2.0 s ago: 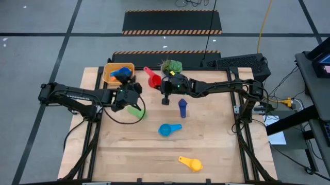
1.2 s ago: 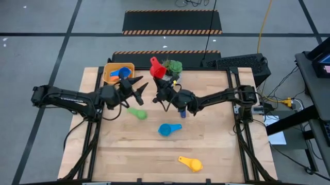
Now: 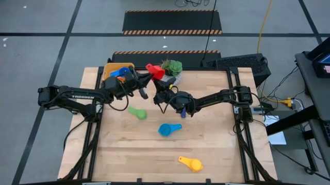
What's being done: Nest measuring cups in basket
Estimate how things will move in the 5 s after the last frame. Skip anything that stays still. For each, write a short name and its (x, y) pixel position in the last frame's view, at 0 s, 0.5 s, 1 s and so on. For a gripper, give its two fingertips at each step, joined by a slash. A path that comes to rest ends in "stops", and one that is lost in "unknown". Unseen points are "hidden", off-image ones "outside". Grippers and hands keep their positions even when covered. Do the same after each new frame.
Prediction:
red measuring cup: (156, 71) (150, 74) (145, 84) (149, 93) (152, 91) (154, 88) (156, 88) (156, 89) (155, 89) (139, 77) (119, 65)
robot's left gripper: (154, 73)/(154, 74) (149, 70)/(149, 70) (146, 89)/(146, 90) (150, 96)/(150, 96) (149, 93)/(149, 95) (145, 96)/(145, 102) (157, 98)/(156, 103) (157, 97)/(155, 100) (156, 97)/(156, 98) (142, 81)/(142, 82) (126, 70)/(126, 71)
robot's right gripper: (153, 79)/(153, 79) (154, 82)/(155, 80) (153, 93)/(154, 86) (151, 96)/(150, 90) (151, 90)/(151, 90) (156, 79)/(156, 79) (155, 87)/(155, 87) (156, 89)/(156, 89) (155, 87)/(155, 86) (160, 77)/(161, 73) (164, 83)/(166, 79)

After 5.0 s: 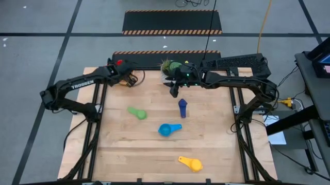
red measuring cup: (119, 65) hidden hidden hidden hidden hidden (122, 72) stops
robot's left gripper: (126, 70)/(126, 71) (127, 67)/(127, 68) (127, 72)/(128, 72) (126, 72)/(127, 73) (125, 69)/(129, 72) (137, 74)/(140, 78) (147, 89)/(148, 93) (151, 102)/(152, 106) (151, 112)/(151, 117) (150, 123)/(150, 127) (150, 124)/(150, 128)
robot's right gripper: (164, 83)/(166, 79) (164, 82)/(165, 78) (163, 82)/(165, 78) (163, 82)/(165, 78) (163, 82)/(165, 78) (163, 85)/(164, 80) (166, 105)/(166, 100) (171, 126)/(171, 121) (172, 131)/(172, 126) (171, 133)/(173, 123) (172, 131)/(173, 121)

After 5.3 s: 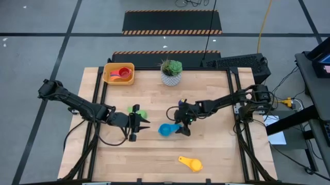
light blue measuring cup: (168, 129) (168, 128) (169, 121) (165, 114) (163, 96) (159, 96) (156, 95) (157, 94) (156, 94) (150, 96) (151, 103)
robot's left gripper: (150, 123)/(150, 127) (152, 117)/(152, 121) (152, 118)/(152, 122) (153, 116)/(153, 120) (156, 109)/(157, 113) (158, 106)/(159, 110) (157, 103)/(157, 106) (154, 99)/(155, 106) (159, 103)/(159, 104) (148, 104)/(147, 104) (145, 112)/(145, 113)
robot's right gripper: (175, 132)/(174, 124) (177, 133)/(176, 127) (176, 132)/(176, 132) (168, 122)/(168, 122) (161, 108)/(161, 108) (154, 109)/(154, 109) (153, 106)/(153, 106) (153, 104)/(153, 104) (153, 105)/(153, 105) (159, 103)/(160, 99) (159, 106)/(160, 102)

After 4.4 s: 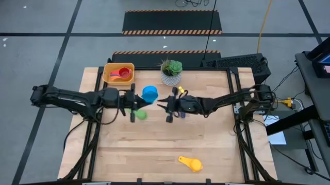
light blue measuring cup: (150, 95) (151, 102) (152, 107) (153, 107) (153, 105) (153, 99) (153, 95) (154, 95) (154, 98) (155, 115) (155, 128)
robot's left gripper: (152, 103)/(152, 103) (144, 111)/(144, 112) (149, 115)/(149, 115) (149, 115)/(149, 115) (150, 112)/(150, 115) (143, 100)/(143, 105) (145, 100)/(146, 105) (146, 96)/(147, 102) (147, 99)/(147, 99) (147, 121)/(147, 121) (148, 126)/(148, 126)
robot's right gripper: (157, 104)/(157, 101) (159, 105)/(160, 101) (153, 107)/(154, 102) (153, 101)/(154, 99) (154, 99)/(154, 98) (157, 92)/(157, 91) (160, 86)/(160, 86) (158, 88)/(158, 87) (157, 92)/(157, 91) (157, 104)/(157, 101) (155, 122)/(152, 116)

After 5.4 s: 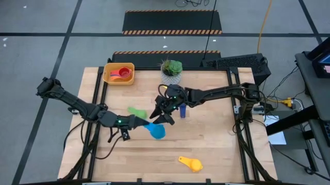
light blue measuring cup: (156, 131) (154, 131) (152, 124) (151, 117) (151, 108) (152, 104) (153, 103) (154, 101) (139, 87) (126, 75) hidden
robot's left gripper: (149, 124)/(149, 124) (149, 123)/(149, 123) (150, 118)/(150, 118) (150, 111)/(150, 112) (139, 106)/(141, 113) (150, 116)/(149, 121) (156, 108)/(153, 113) (154, 107)/(154, 108) (145, 95)/(145, 95) (130, 76)/(131, 76) (125, 68)/(126, 68)
robot's right gripper: (152, 125)/(150, 119) (153, 124)/(151, 119) (151, 124)/(149, 121) (149, 117)/(149, 117) (148, 106)/(148, 106) (148, 101)/(148, 101) (150, 100)/(150, 100) (150, 100)/(150, 100) (158, 86)/(160, 83) (163, 100)/(165, 95) (165, 99)/(167, 94)

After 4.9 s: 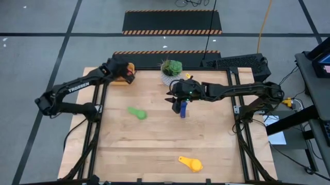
robot's left gripper: (127, 68)/(127, 69) (127, 71)/(128, 71) (129, 72)/(130, 73) (127, 71)/(130, 73) (127, 71)/(132, 75) (138, 99)/(139, 104) (139, 121)/(139, 125) (149, 141)/(147, 146) (165, 155)/(160, 161) (170, 158)/(166, 162) (173, 154)/(169, 157)
robot's right gripper: (165, 99)/(167, 94) (165, 99)/(166, 94) (165, 99)/(166, 94) (165, 100)/(166, 96) (165, 101)/(167, 96) (171, 108)/(172, 104) (177, 124)/(178, 118) (176, 128)/(177, 123) (180, 150)/(181, 145) (189, 168)/(189, 163) (200, 171)/(201, 169)

